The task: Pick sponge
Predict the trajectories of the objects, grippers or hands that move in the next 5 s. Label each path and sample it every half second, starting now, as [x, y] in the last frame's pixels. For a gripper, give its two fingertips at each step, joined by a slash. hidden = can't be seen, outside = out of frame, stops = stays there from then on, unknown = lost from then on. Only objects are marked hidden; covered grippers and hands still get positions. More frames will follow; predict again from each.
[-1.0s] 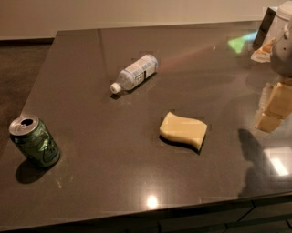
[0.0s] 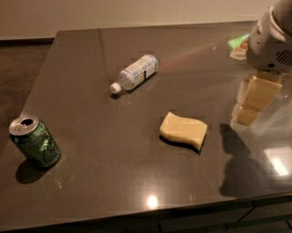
yellow sponge: [183, 131] [183, 131] [183, 131] [183, 131] [183, 131] [184, 132] [186, 133] [188, 134] [193, 127] [200, 109] [204, 86]
robot gripper: [237, 127]/[233, 55] [214, 135]/[208, 67] [197, 148]/[190, 82] [193, 154]/[186, 90] [190, 161]/[182, 99] [187, 163]/[179, 106] [185, 156]/[180, 113] [183, 149]/[181, 120] [187, 139]/[185, 114] [192, 121]/[190, 96] [196, 97]/[194, 73]

